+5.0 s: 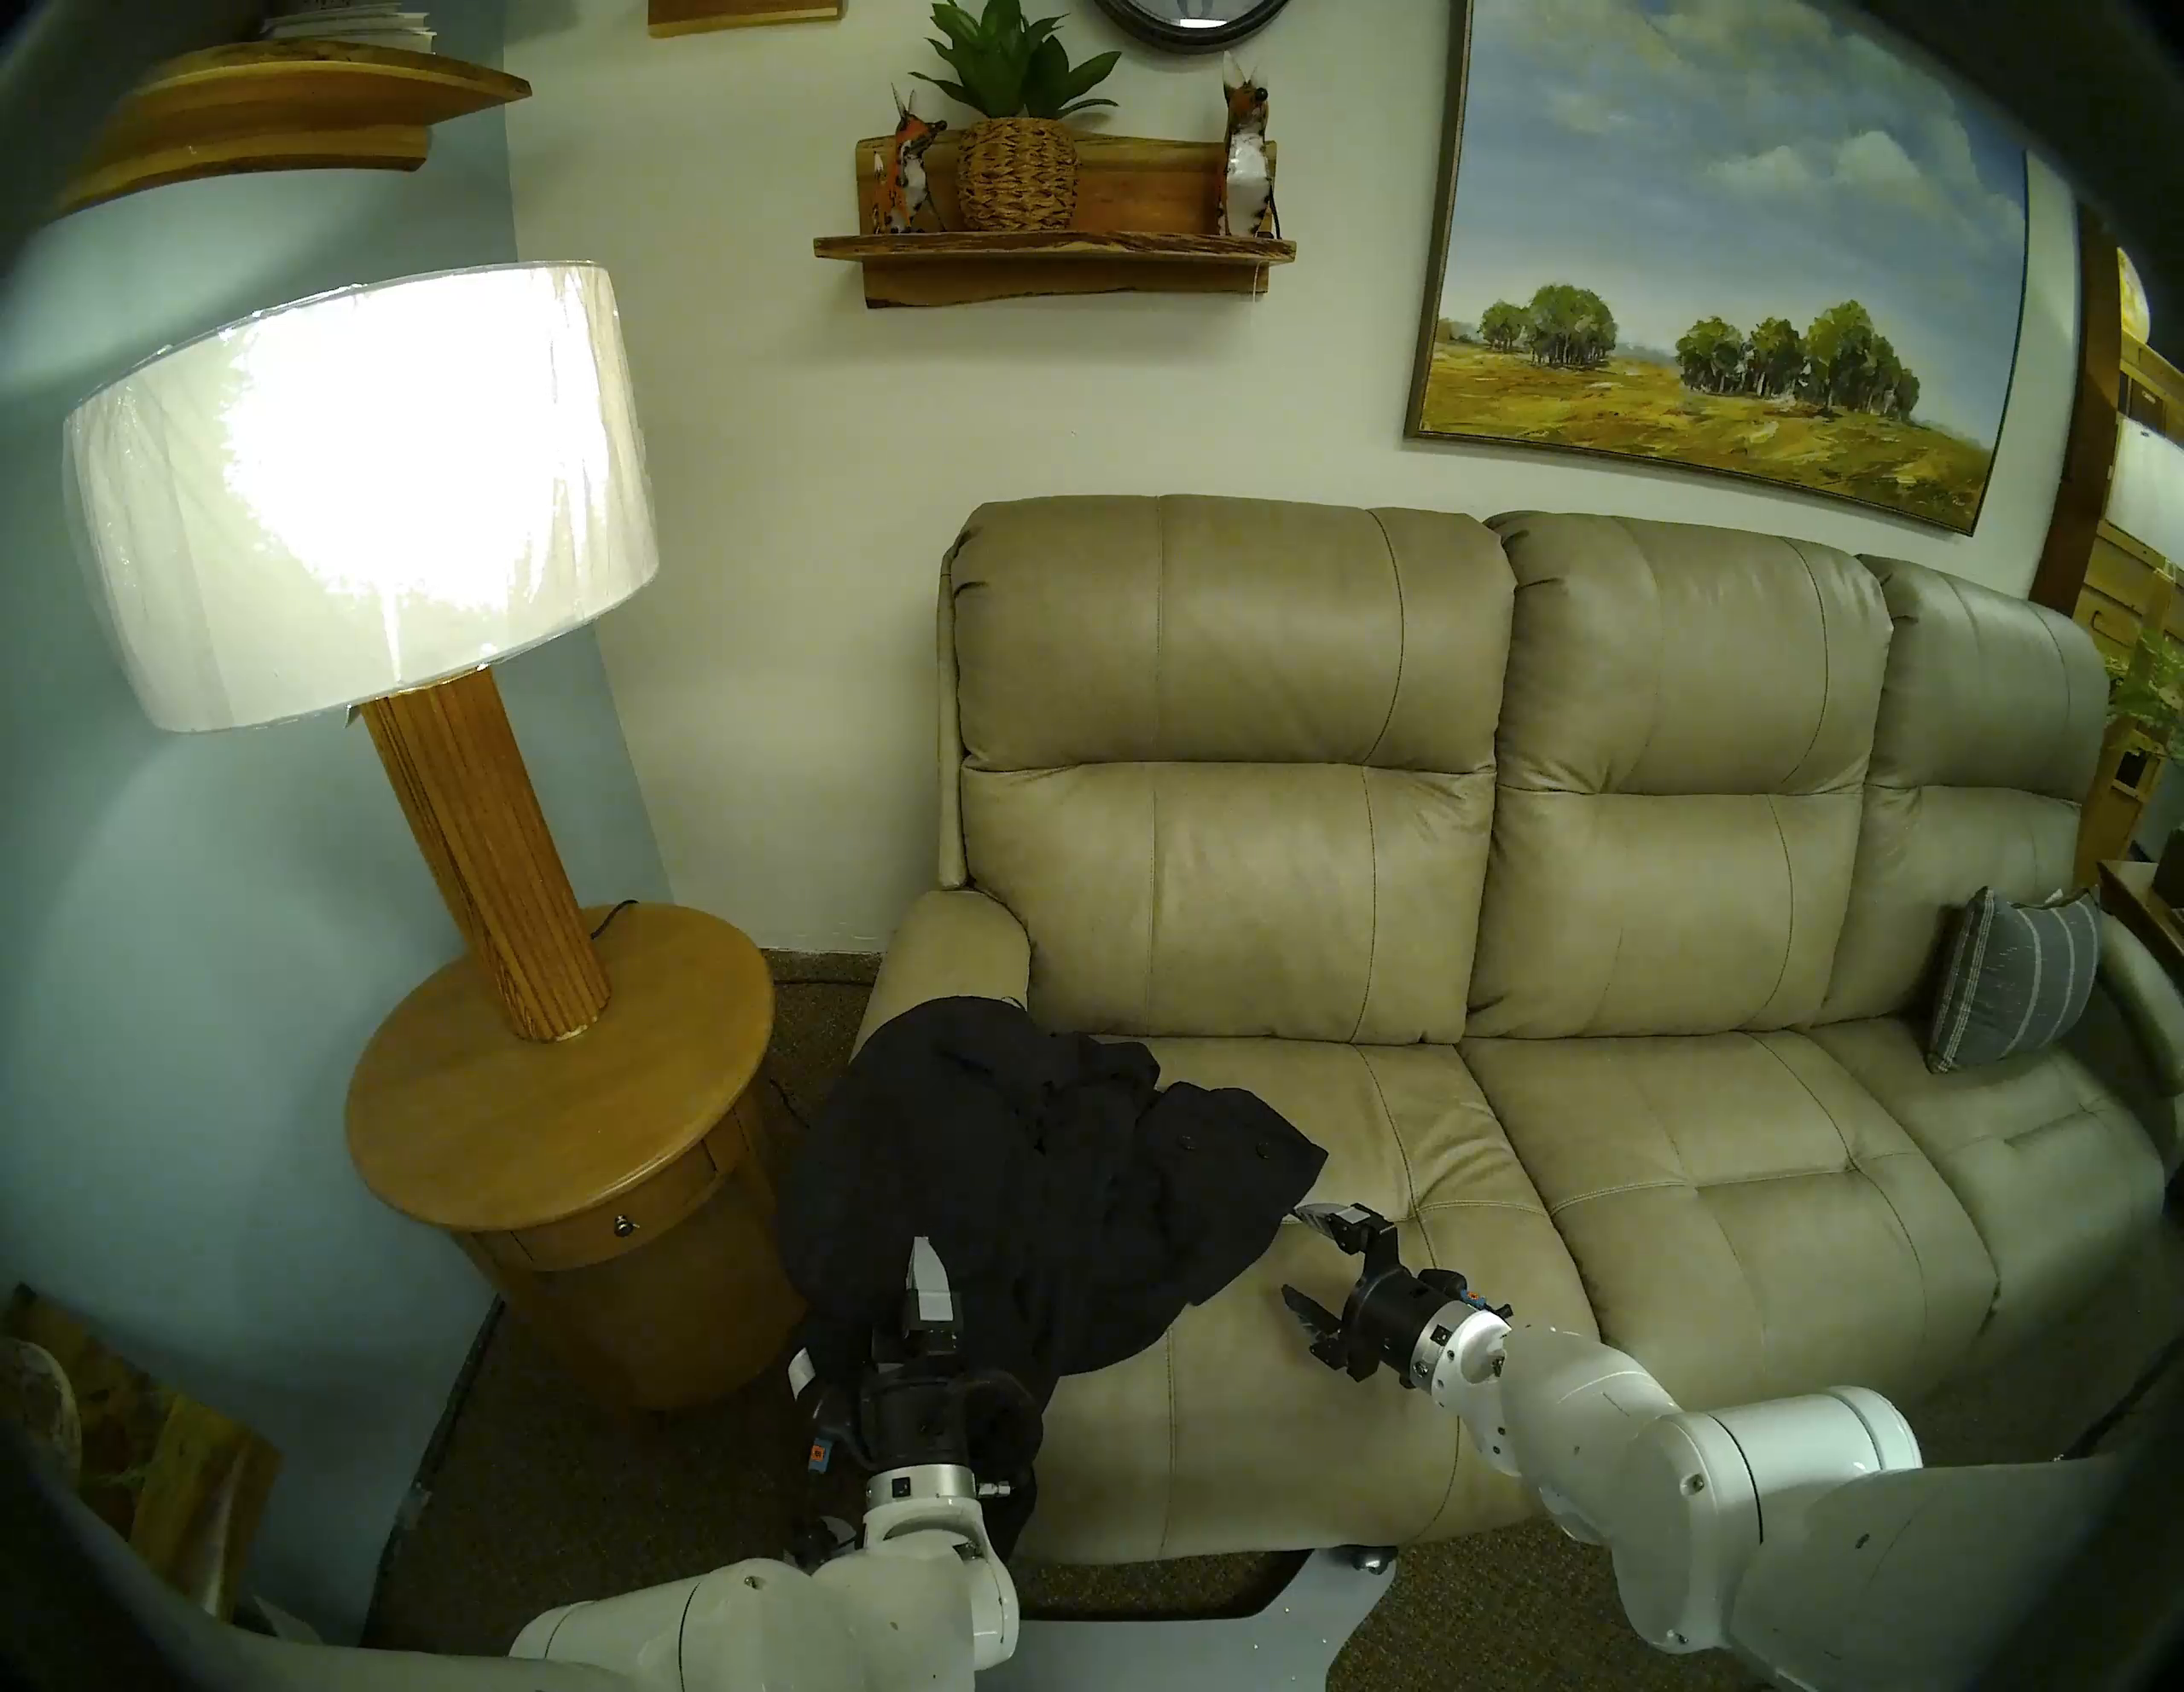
black jacket: (1020, 1218) (1020, 1218) (1020, 1221) (1020, 1224) (1020, 1225) (1020, 1225) (1033, 1216) (1033, 1209) (1019, 1206) (983, 1208) (969, 1211)
robot's left gripper: (893, 1282)/(918, 1239) (912, 1278)/(936, 1239) (928, 1290)/(955, 1256) (895, 1344)/(907, 1306) (889, 1367)/(886, 1328) (909, 1352)/(889, 1314) (957, 1261)/(915, 1226) (960, 1153)/(954, 1151) (809, 1070)/(802, 1072) (587, 1093)/(580, 1097) (571, 1156)/(545, 1181)
robot's right gripper: (1284, 1283)/(1291, 1210) (1282, 1289)/(1291, 1215) (1292, 1294)/(1301, 1220) (1296, 1301)/(1305, 1226) (1287, 1309)/(1296, 1234) (1279, 1314)/(1288, 1239) (1277, 1314)/(1286, 1239) (1288, 1314)/(1297, 1239) (1283, 1326)/(1292, 1250) (1256, 1355)/(1260, 1278) (1243, 1372)/(1243, 1295)

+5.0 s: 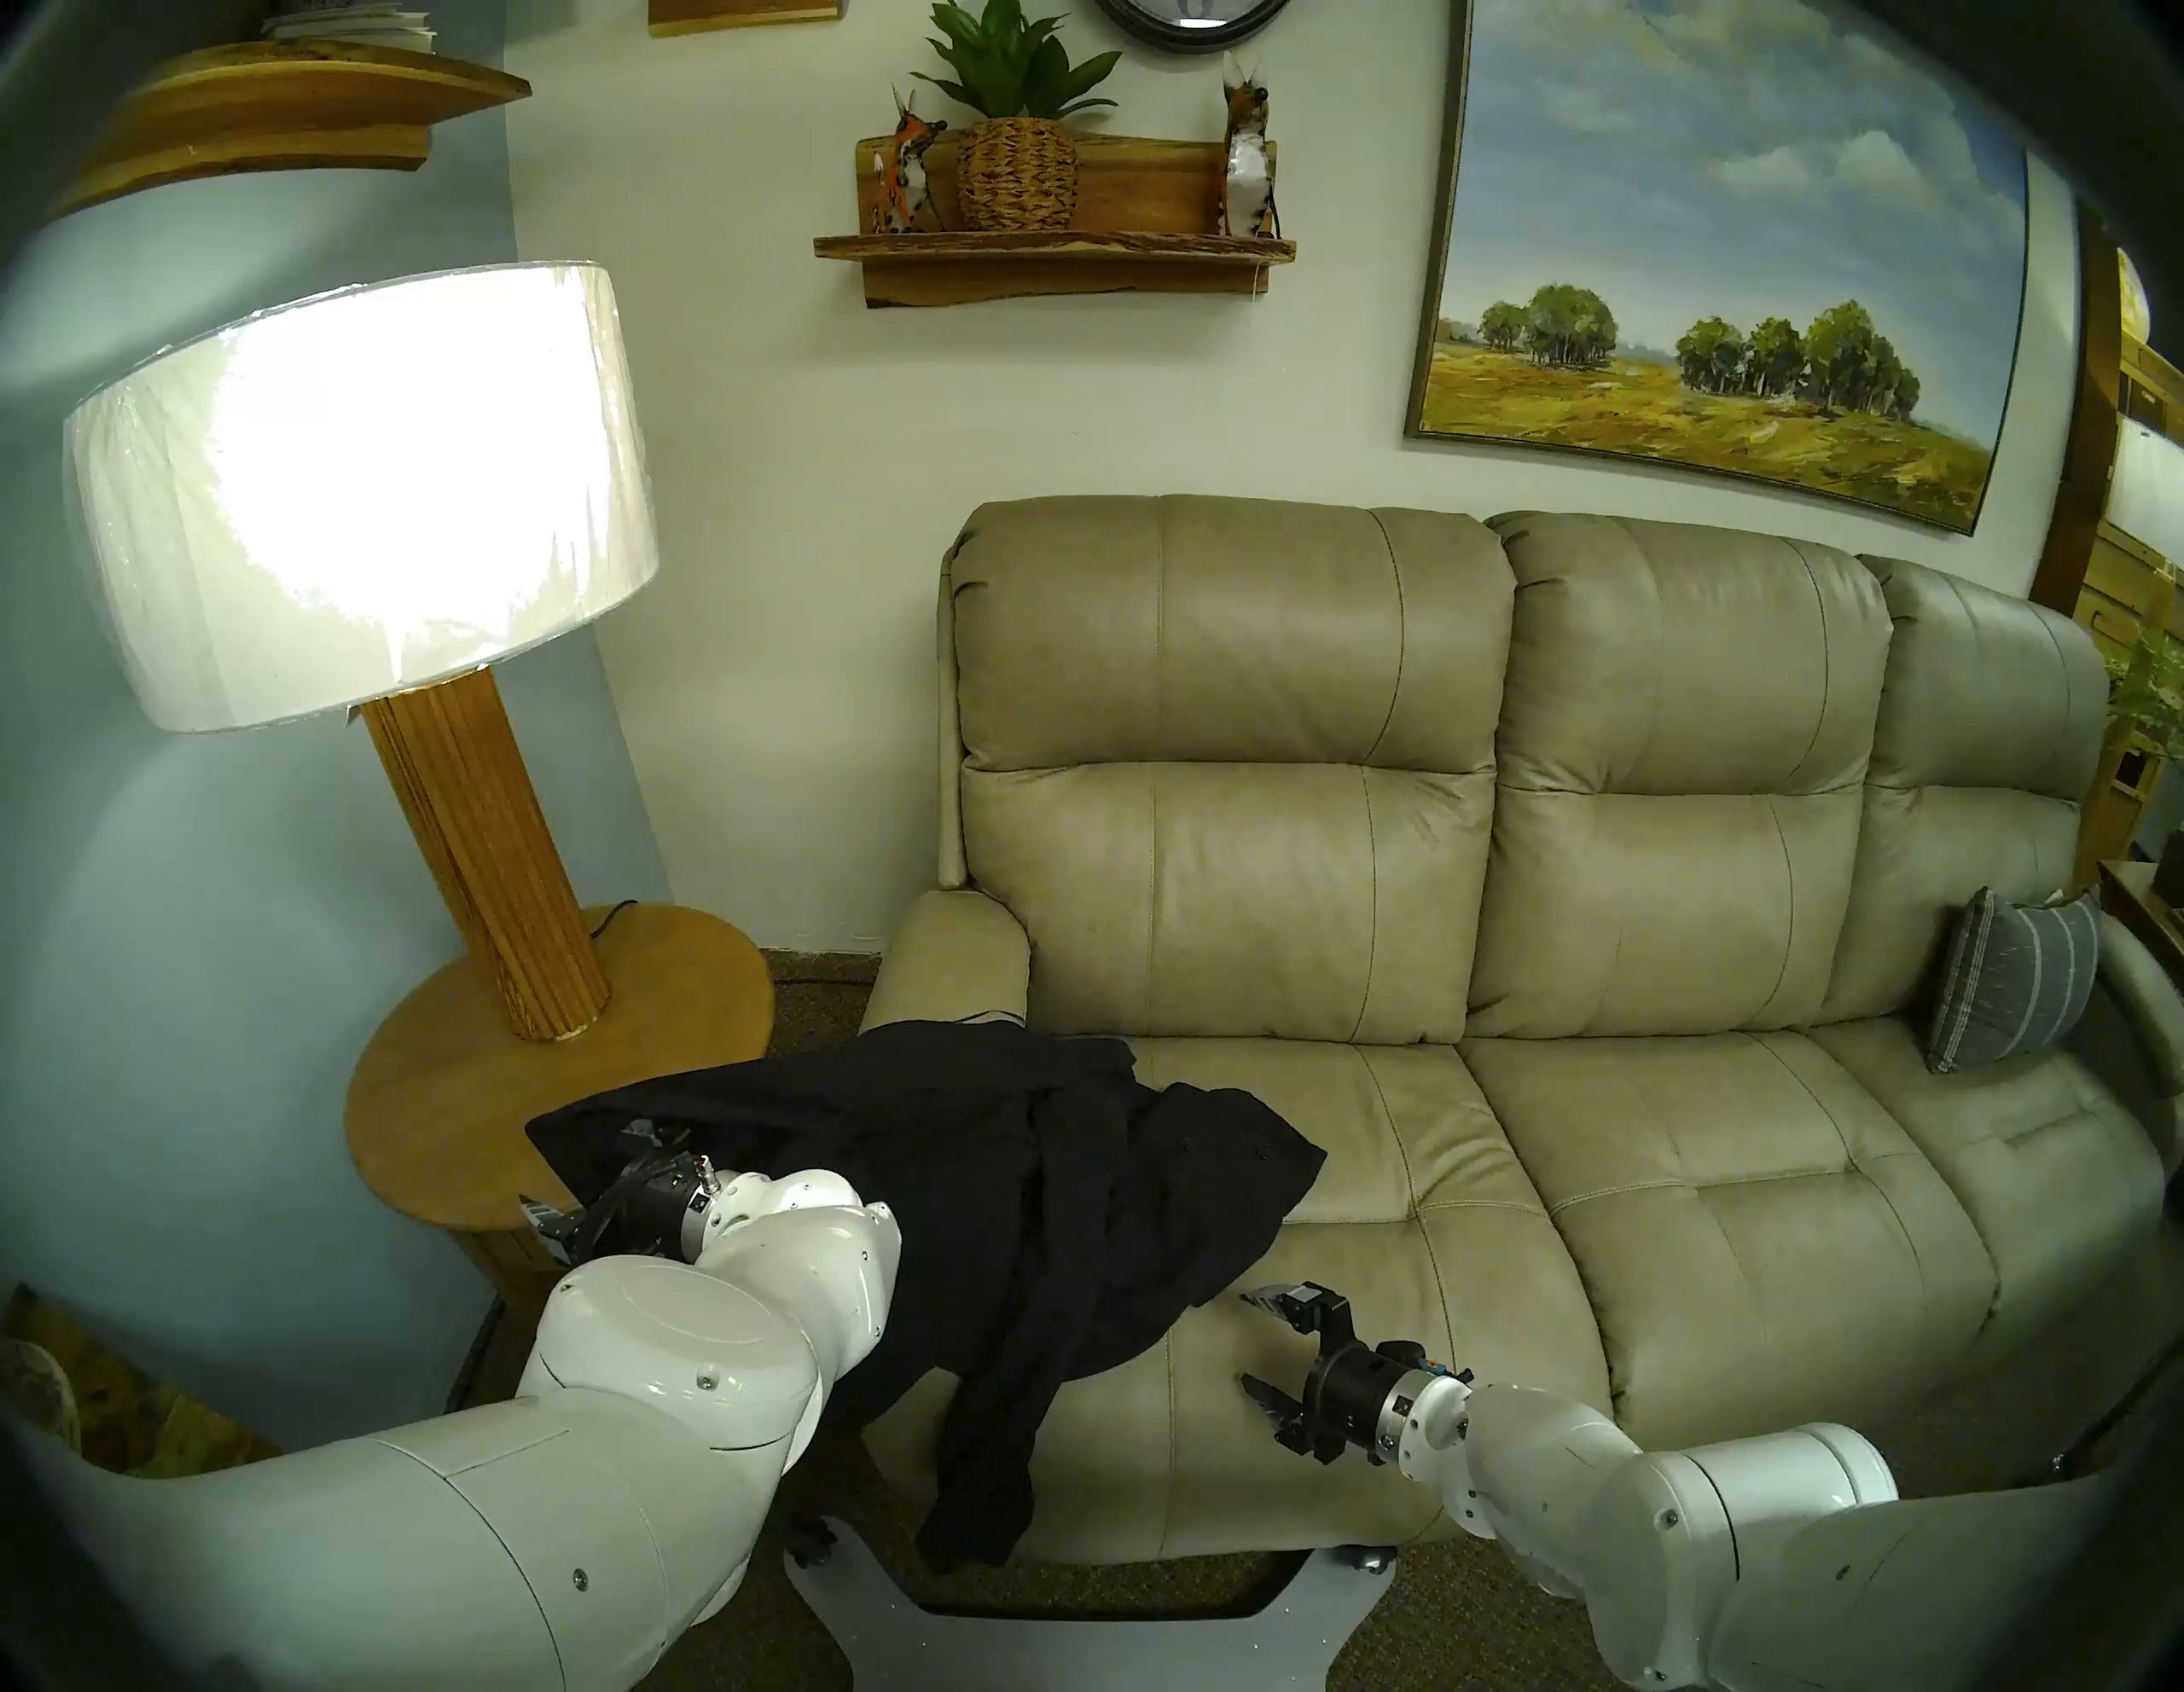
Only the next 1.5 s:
robot's left gripper: (571, 1156)/(545, 1181) (679, 1296)/(613, 1358) (722, 1384)/(654, 1443) (705, 1378)/(634, 1437)

